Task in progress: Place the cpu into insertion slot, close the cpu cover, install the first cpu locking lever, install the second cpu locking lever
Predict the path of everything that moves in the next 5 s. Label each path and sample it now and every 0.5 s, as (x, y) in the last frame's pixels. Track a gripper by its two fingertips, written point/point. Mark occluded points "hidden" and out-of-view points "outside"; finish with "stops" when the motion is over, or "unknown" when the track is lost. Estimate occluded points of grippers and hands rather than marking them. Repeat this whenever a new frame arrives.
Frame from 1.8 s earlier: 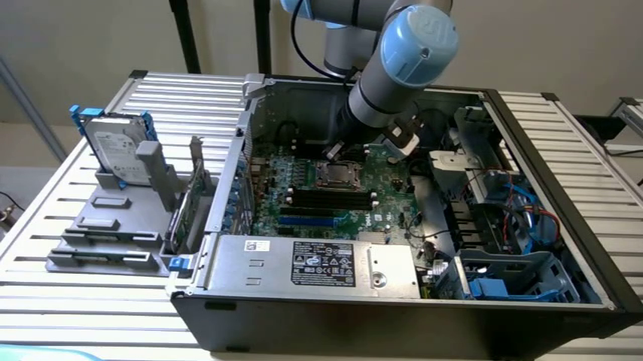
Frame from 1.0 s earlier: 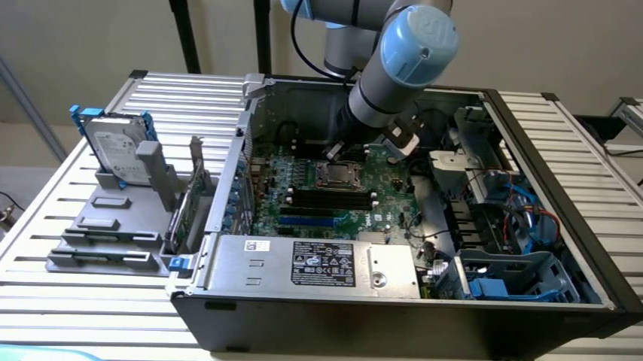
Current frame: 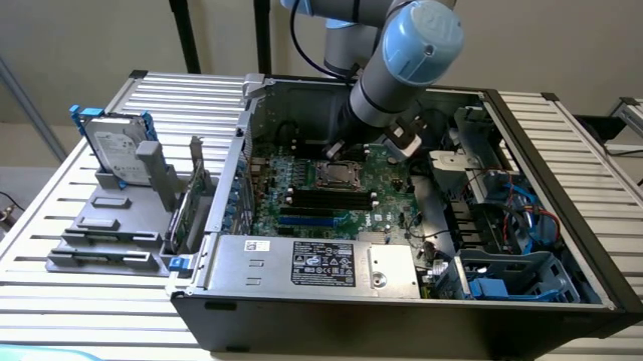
metal CPU locking lever: (323, 156) (323, 156) (322, 158) (321, 161) (319, 165) (317, 167) (316, 169) stops
gripper: (336, 157)/(336, 157) (337, 156)/(337, 156) (338, 158)/(338, 158) (337, 163)/(337, 163) (333, 168)/(333, 168) (327, 172)/(328, 172) (324, 172)/(324, 172) (321, 174)/(321, 173) (320, 175)/(320, 175) stops

